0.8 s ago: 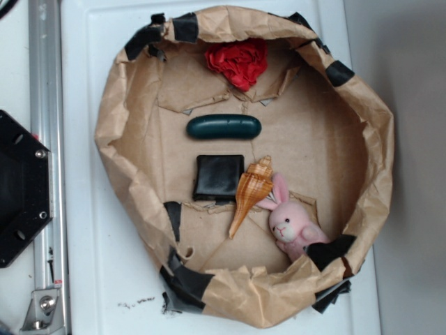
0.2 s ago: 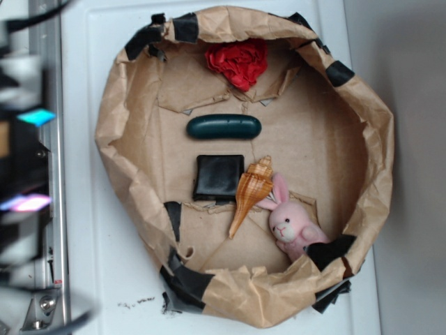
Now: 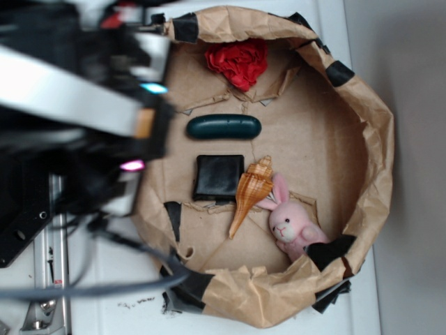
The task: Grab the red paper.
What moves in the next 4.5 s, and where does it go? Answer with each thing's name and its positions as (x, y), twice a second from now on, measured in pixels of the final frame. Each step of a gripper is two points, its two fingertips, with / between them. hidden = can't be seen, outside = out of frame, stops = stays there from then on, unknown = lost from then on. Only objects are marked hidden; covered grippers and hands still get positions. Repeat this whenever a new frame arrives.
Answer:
dark green toy cucumber: (224, 126) hidden hidden hidden hidden hidden (227, 129) (230, 129) (231, 133) hidden
black robot gripper: (151, 61)/(123, 193) (257, 75)/(214, 167) (261, 81)/(216, 166) (265, 87)/(218, 166) (272, 78)/(221, 141) (279, 66)/(225, 112) (280, 61)/(229, 96) (274, 66)/(232, 100) (275, 63)/(230, 96) (273, 88)/(224, 131)

